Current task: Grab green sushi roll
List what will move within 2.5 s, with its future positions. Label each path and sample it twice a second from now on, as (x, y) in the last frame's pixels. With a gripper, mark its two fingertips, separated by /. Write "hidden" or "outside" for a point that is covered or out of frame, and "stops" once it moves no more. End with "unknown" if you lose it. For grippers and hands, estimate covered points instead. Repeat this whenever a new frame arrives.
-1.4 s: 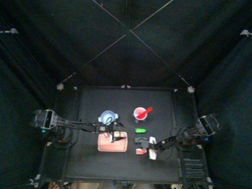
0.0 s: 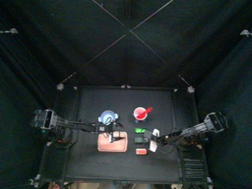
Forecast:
robot's left gripper: (125, 129)/(124, 138) (121, 123)/(121, 133) (113, 123)/(113, 133) (110, 123)/(110, 133) stops
robot's right gripper: (143, 145)/(145, 137) (141, 142)/(143, 134) (140, 144)/(142, 136) (139, 145)/(141, 137) stops

